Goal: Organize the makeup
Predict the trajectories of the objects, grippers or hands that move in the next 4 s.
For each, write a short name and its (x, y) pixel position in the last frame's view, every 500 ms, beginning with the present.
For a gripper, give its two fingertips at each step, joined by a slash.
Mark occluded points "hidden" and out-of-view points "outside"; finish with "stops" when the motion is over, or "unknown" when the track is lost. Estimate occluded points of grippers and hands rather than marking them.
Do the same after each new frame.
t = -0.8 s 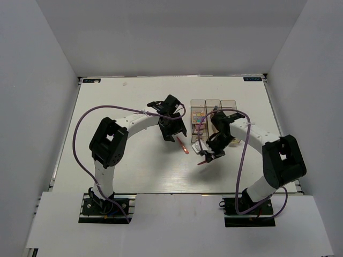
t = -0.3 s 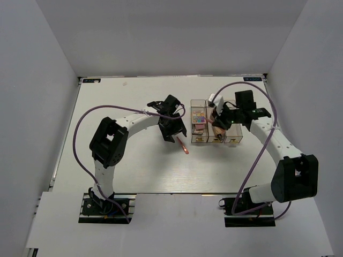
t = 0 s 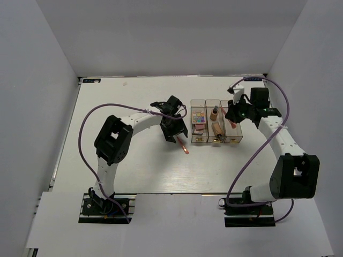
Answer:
pink makeup brush with shiny ferrule: (182, 145) (182, 145) (183, 145) (181, 146) (177, 150) (191, 133) (218, 121) (233, 122) (234, 125)
robot's left gripper: (176, 142)/(187, 137) (180, 140)/(189, 136) (178, 144)/(185, 141) (179, 146)/(183, 145) (178, 149)/(179, 149) (185, 137)/(186, 137) (223, 114)/(224, 113) (230, 116)/(233, 115) (230, 118)/(235, 117)
robot's right gripper: (226, 116)/(227, 115) (227, 114)/(232, 113) (225, 111)/(239, 111) (226, 108)/(239, 108) (225, 106)/(239, 106) (226, 105)/(240, 105) (237, 98)/(252, 98) (242, 98)/(257, 99) (242, 98)/(256, 99)

